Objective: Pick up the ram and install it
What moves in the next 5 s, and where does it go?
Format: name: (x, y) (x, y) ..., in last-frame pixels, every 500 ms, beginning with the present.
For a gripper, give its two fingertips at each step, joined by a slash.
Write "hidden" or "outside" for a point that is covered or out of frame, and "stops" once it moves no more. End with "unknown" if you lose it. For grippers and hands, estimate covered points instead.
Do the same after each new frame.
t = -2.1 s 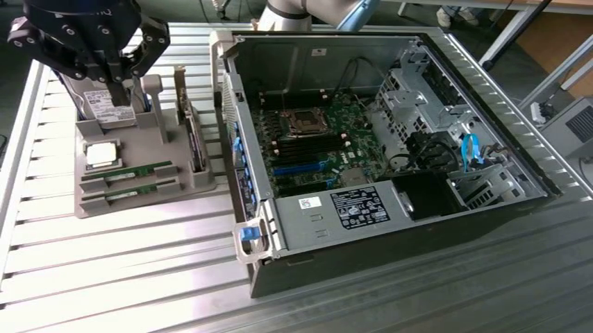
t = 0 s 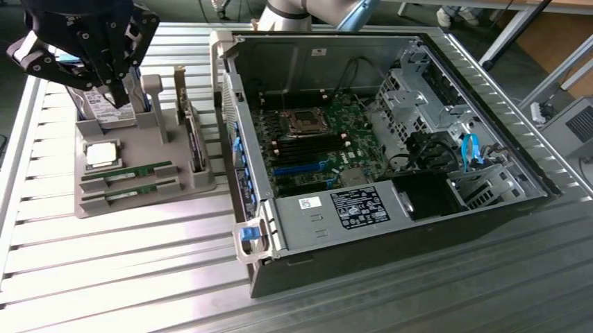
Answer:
black robot gripper: (120, 106)/(123, 105) (120, 107)/(123, 105) (119, 108)/(121, 105) (118, 108)/(120, 105) (116, 109)/(117, 106) (114, 110)/(115, 107) (112, 111)/(113, 108) (111, 115)/(112, 112) (110, 119)/(111, 116) (111, 125)/(111, 123) (112, 134)/(113, 131)

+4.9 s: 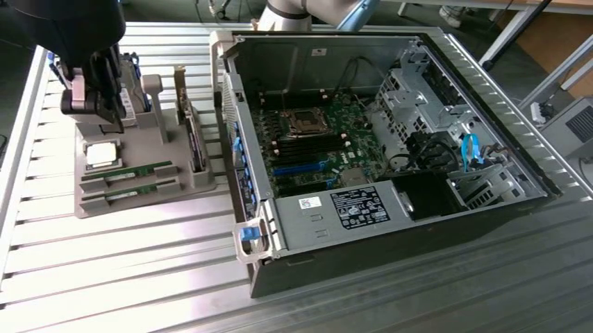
black robot gripper: (112, 132)/(113, 130) (114, 139)/(114, 136) (115, 145)/(115, 142) (115, 151)/(115, 148) (115, 155)/(115, 152) (107, 159)/(107, 157) (97, 164)/(97, 162) (101, 167)/(101, 164) (105, 171)/(105, 168) (109, 175)/(109, 172) (112, 177)/(112, 174)

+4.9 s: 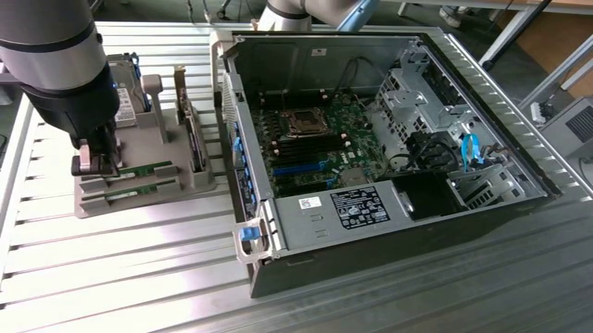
black robot gripper: (111, 177)/(111, 174) (116, 179)/(116, 176) (120, 182)/(118, 174) (124, 185)/(122, 175) (128, 188)/(125, 176) (132, 190)/(129, 179) (132, 191)/(130, 180) (133, 193)/(130, 182) (134, 194)/(132, 183) (135, 196)/(132, 185) (137, 195)/(134, 188)

